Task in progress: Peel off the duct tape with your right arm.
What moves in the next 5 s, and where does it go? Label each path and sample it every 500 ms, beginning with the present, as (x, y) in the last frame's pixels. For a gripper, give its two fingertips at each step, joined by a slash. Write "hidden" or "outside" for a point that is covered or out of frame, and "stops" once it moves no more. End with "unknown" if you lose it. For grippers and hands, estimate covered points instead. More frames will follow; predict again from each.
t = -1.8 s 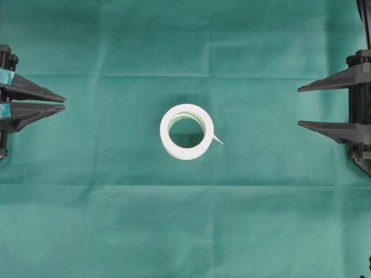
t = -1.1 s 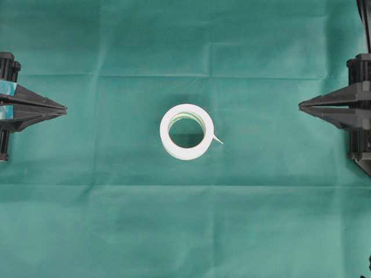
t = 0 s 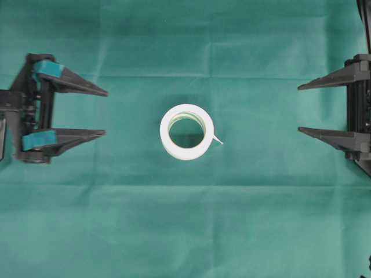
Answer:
white duct tape roll: (187, 132) (187, 132) (187, 132) (187, 132) (187, 132) (187, 132) (187, 132) (187, 132) (187, 132) (187, 129) (188, 124)
robot's left gripper: (110, 91)/(106, 140) (162, 97)/(159, 145) (183, 103)/(181, 149) (184, 116)/(182, 158) (186, 120)/(183, 161) (189, 128)/(187, 165) (192, 133)/(189, 169) (192, 137)/(190, 171) (192, 141)/(190, 168) (191, 152)/(191, 160) (198, 149)/(197, 158)

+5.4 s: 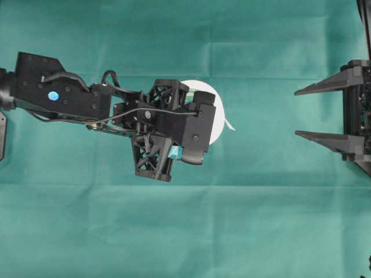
white duct tape roll: (192, 114) (192, 101) (192, 101) (192, 101) (192, 103) (192, 101) (192, 101) (193, 102) (194, 106) (194, 129) (201, 145)
robot's left gripper: (202, 141)/(199, 151) (203, 128)/(201, 138) (203, 127)/(201, 137) (203, 127)/(201, 137) (203, 129)/(201, 139) (203, 129)/(201, 139) (203, 129)/(201, 139) (203, 129)/(201, 139) (203, 138)/(200, 148) (200, 161)/(196, 170) (196, 183)/(190, 192)
robot's right gripper: (299, 137)/(295, 94) (296, 138)/(292, 95) (270, 132)/(268, 91) (241, 133)/(240, 93) (229, 129)/(229, 89) (228, 111)/(228, 105) (228, 106)/(228, 106) (228, 105)/(228, 105) (230, 101)/(230, 101) (233, 95)/(233, 95) (236, 83)/(236, 83)

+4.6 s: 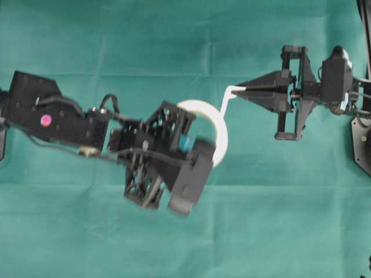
white duct tape roll: (194, 136) (202, 148) (211, 160) (216, 168) (215, 168) (215, 168) (209, 180) (202, 191) (200, 171) (183, 122) (167, 73)
robot's left gripper: (198, 168)/(194, 178) (195, 186)/(189, 195) (197, 201)/(190, 210) (205, 211)/(197, 220) (199, 208)/(193, 219) (197, 207)/(191, 218) (191, 217)/(185, 227) (185, 223)/(179, 233) (188, 209)/(182, 220) (179, 151)/(175, 162) (162, 80)/(161, 91)
robot's right gripper: (234, 91)/(234, 91) (237, 78)/(237, 78) (239, 66)/(239, 66) (233, 65)/(233, 65) (231, 66)/(231, 66) (231, 66)/(231, 66) (232, 64)/(235, 57) (230, 73)/(239, 44) stops

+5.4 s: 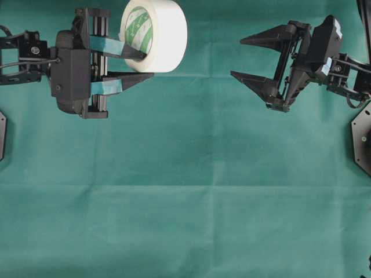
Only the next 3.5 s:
white duct tape roll: (154, 35) (160, 57) (170, 81) (180, 100) (184, 109) (184, 117) (179, 124) (177, 125)
robot's left gripper: (156, 65)/(155, 76) (160, 81)/(159, 91) (168, 111)/(166, 121) (178, 128)/(176, 138) (183, 132)/(180, 141) (184, 139)/(181, 147) (178, 143)/(175, 151) (177, 144)/(174, 152)
robot's right gripper: (230, 73)/(239, 45) (230, 76)/(238, 47) (230, 77)/(238, 48) (230, 78)/(238, 49) (230, 81)/(238, 52) (230, 83)/(237, 54) stops

